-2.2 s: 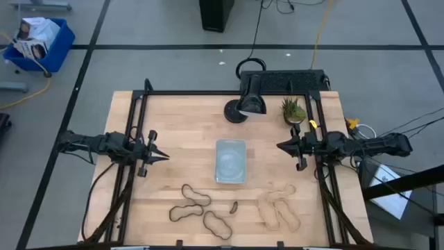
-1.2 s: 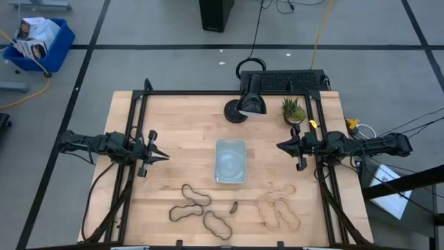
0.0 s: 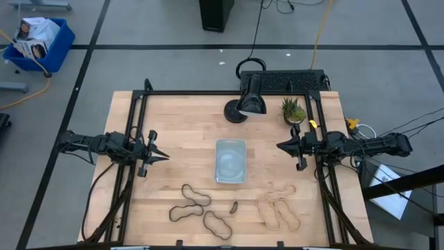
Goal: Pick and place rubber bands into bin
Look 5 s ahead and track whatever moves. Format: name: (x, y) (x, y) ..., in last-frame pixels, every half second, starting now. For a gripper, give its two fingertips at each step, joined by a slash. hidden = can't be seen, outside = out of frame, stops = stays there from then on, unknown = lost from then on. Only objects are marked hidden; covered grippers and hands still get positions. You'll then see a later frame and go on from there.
robot's left gripper: (170, 157)/(169, 159) (170, 157)/(169, 159) (170, 157)/(169, 159) (168, 155)/(168, 157) (163, 150)/(162, 152) (165, 148)/(164, 150) (165, 144)/(165, 146) stops
robot's right gripper: (276, 147)/(276, 147) (276, 147)/(276, 147) (276, 147)/(276, 147) (276, 147)/(276, 147) (276, 147)/(276, 147) (275, 146)/(275, 145) (274, 166)/(274, 158) (279, 190)/(277, 182) (276, 193)/(273, 185) (275, 194)/(273, 188) (271, 188)/(271, 188)

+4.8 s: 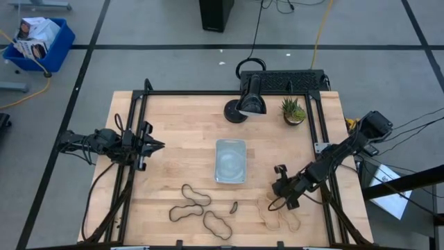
tan rubber band: (281, 193) (274, 180) (266, 167) (251, 164) (237, 161) (227, 161) (227, 164) stops
robot's right gripper: (273, 191)/(273, 191) (267, 175)/(267, 175) (268, 160)/(268, 160) (256, 156)/(256, 156) (239, 153)/(239, 153) (230, 153)/(230, 153) (231, 157)/(230, 154) (231, 153)/(231, 144) (253, 158)/(253, 157) (267, 144)/(267, 144) (273, 141)/(273, 141)

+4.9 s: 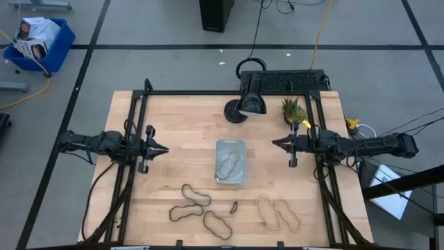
black rubber band: (196, 196) (196, 196) (196, 196) (196, 196) (196, 196) (196, 197) (198, 189) (189, 170) (192, 153) (216, 152) (229, 157)
robot's left gripper: (169, 149)/(169, 151) (177, 154)/(177, 156) (202, 173)/(202, 174) (200, 185)/(200, 192) (200, 186)/(199, 199) (199, 193)/(198, 197) (202, 183)/(202, 183) (189, 167)/(189, 167) (187, 144)/(187, 144) (219, 146)/(219, 146) (232, 150)/(232, 150)

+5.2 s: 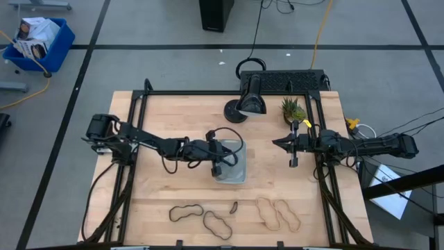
robot's left gripper: (231, 150)/(231, 153) (229, 145)/(230, 156) (202, 146)/(202, 146) (188, 146)/(188, 146) (182, 145)/(182, 145) stops
robot's right gripper: (273, 141)/(273, 141) (273, 141)/(273, 141) (273, 141)/(273, 141) (273, 141)/(273, 141) (272, 142)/(272, 142) (273, 145)/(273, 145) (266, 172)/(265, 169) (264, 204)/(260, 192) (262, 207)/(259, 195) (261, 204)/(259, 195) (259, 199)/(259, 198)

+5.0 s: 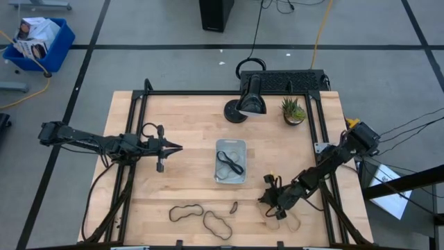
tan rubber band: (268, 214) (269, 197) (270, 180) (271, 171) (263, 169) (248, 167) (236, 163) (234, 166) (232, 162) stops
robot's right gripper: (259, 199)/(259, 198) (258, 190)/(258, 190) (269, 170)/(269, 170) (272, 164)/(272, 164) (271, 161)/(271, 161) (249, 159)/(249, 159) (233, 155)/(233, 155) (232, 157)/(232, 156) (231, 161)/(231, 150) (240, 152)/(240, 148) (262, 147)/(262, 147)

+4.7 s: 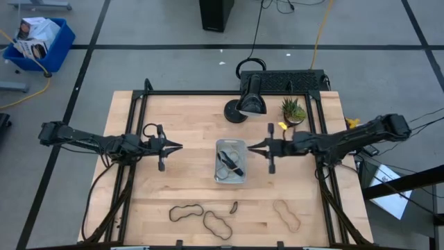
black rubber band: (186, 212) (186, 212) (186, 212) (186, 212) (186, 212) (186, 212) (186, 212) (186, 212) (188, 212) (198, 192) (187, 169)
robot's left gripper: (183, 145)/(183, 147) (183, 144)/(183, 146) (183, 144)/(183, 146) (182, 146)/(183, 148) (191, 171)/(191, 171) (190, 199)/(190, 200) (186, 200)/(187, 211) (186, 200)/(187, 210) (190, 202)/(190, 203) (199, 188)/(199, 189) (188, 168)/(188, 168)
robot's right gripper: (248, 148)/(248, 147) (267, 146)/(267, 146) (274, 144)/(274, 144) (274, 149)/(274, 149) stops

